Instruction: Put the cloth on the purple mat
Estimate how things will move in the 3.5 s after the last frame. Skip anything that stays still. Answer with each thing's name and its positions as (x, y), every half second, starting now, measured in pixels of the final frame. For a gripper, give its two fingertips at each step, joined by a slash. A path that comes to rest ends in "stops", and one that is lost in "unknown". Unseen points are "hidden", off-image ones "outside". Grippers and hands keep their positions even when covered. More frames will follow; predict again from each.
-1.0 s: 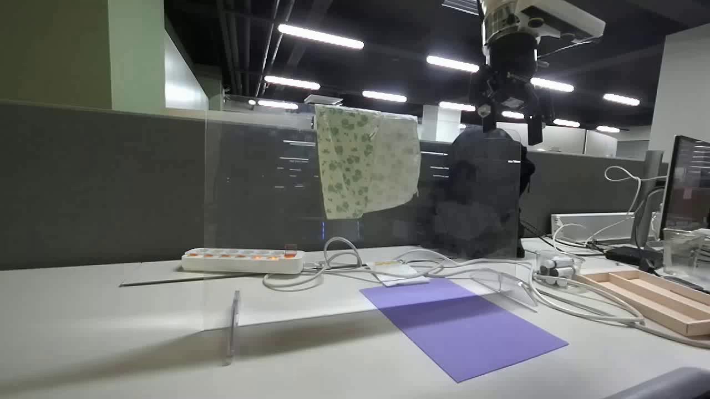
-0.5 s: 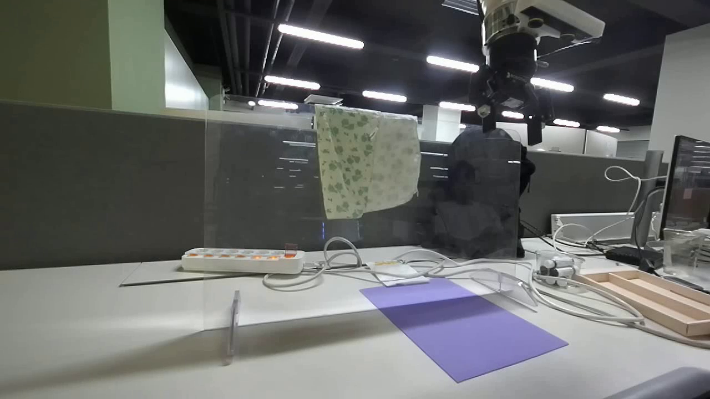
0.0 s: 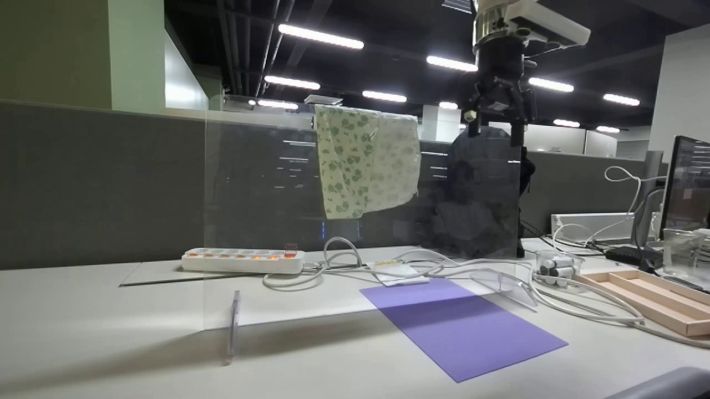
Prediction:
green patterned cloth: (367, 160) (367, 160) (367, 160) (367, 160) (367, 160) (371, 161) (388, 171) (450, 267)
gripper: (514, 146)/(476, 137) (453, 144)/(421, 142) (430, 137)/(399, 138) (421, 139)/(399, 141) (419, 140)/(414, 140) (425, 142)/(425, 142) (451, 167)/(451, 167) (479, 190)/(479, 190)

